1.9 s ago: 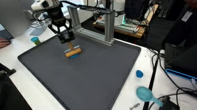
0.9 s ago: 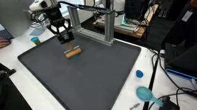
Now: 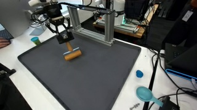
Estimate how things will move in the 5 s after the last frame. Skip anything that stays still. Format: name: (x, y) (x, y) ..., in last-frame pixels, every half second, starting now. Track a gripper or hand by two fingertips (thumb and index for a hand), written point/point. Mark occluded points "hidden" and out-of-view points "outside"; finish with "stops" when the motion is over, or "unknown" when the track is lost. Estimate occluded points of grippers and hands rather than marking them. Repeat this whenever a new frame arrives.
wooden roller with black grip block: (69, 47) (72, 46) (73, 47) (69, 45) (71, 46) (71, 46) (70, 42) (70, 42) (71, 43) (70, 46) (70, 47)
gripper: (62, 38)/(69, 36) (65, 37)/(71, 35) (66, 39)/(72, 37) (62, 35)/(68, 33) (65, 38)/(71, 36) (65, 38)/(71, 36) (63, 33)/(69, 31) (65, 33)/(72, 31) (63, 35)/(70, 33) (63, 39)/(69, 37) (63, 39)/(69, 38)

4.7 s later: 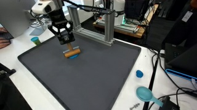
wooden roller with black grip block: (70, 47) (70, 47) (70, 47) (70, 47) (70, 47) (70, 47) (69, 47) (68, 45) (66, 40) (65, 35) (70, 25)
human hand on the right: (2, 32)/(7, 31) (2, 33)/(7, 32) (4, 36)/(8, 34) (5, 37)/(9, 36) (3, 35)/(7, 33) (3, 35)/(6, 33) (2, 35)/(6, 33) (2, 35)/(6, 32) (2, 35)/(6, 33) (3, 36)/(7, 34) (3, 37)/(7, 35)
gripper: (63, 39)/(69, 37) (63, 40)/(69, 38) (63, 40)/(69, 38) (63, 40)/(69, 38) (63, 40)/(70, 39) (63, 40)/(69, 39) (62, 40)/(69, 39) (61, 39)/(67, 37) (59, 34)/(64, 33) (55, 26)/(61, 24) (62, 15)/(68, 13)

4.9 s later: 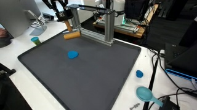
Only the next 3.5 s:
wooden roller with black grip block: (68, 26) (78, 24) (86, 23) (93, 23) (92, 16) (96, 12) (98, 13) (99, 15)
gripper: (60, 16)/(66, 14) (71, 13)/(78, 12) (86, 13)/(92, 13) (90, 12)/(95, 12) (86, 3)/(92, 4) outside (95, 3)/(100, 3) outside

